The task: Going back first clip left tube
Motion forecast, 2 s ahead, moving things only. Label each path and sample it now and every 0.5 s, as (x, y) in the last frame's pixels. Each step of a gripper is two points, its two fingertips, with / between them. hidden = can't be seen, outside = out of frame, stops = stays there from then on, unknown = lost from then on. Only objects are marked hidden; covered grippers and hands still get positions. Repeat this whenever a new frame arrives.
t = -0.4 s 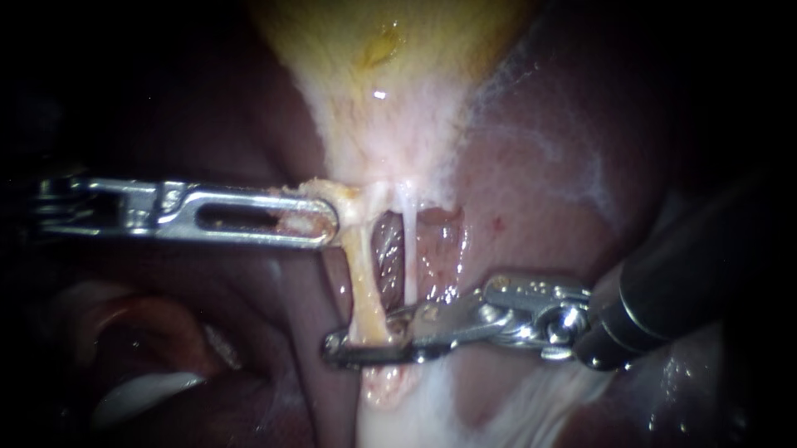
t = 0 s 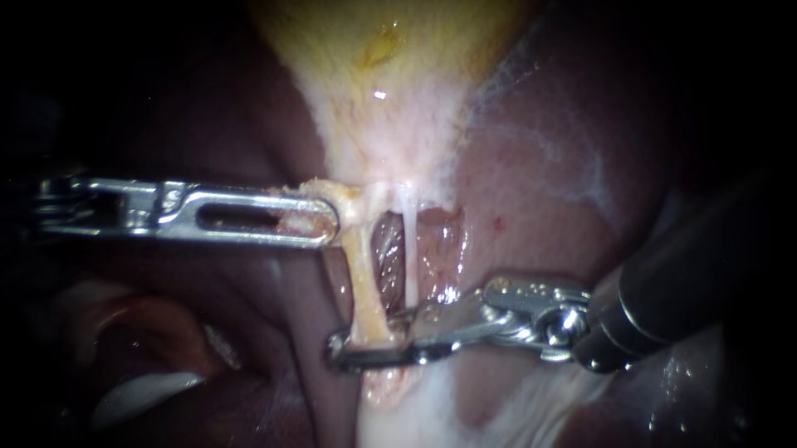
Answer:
yellowish duct tube: (364, 283) (361, 280) (360, 280) (367, 279) (381, 277)
left gripper: (339, 225)/(334, 215) (340, 225)/(335, 215) (338, 224)/(333, 214) (352, 222)/(347, 212) (382, 219)/(377, 209)
right gripper: (330, 340)/(334, 360) (349, 299)/(349, 366) (429, 250)/(430, 324) (477, 221)/(480, 300) (478, 221)/(481, 301)

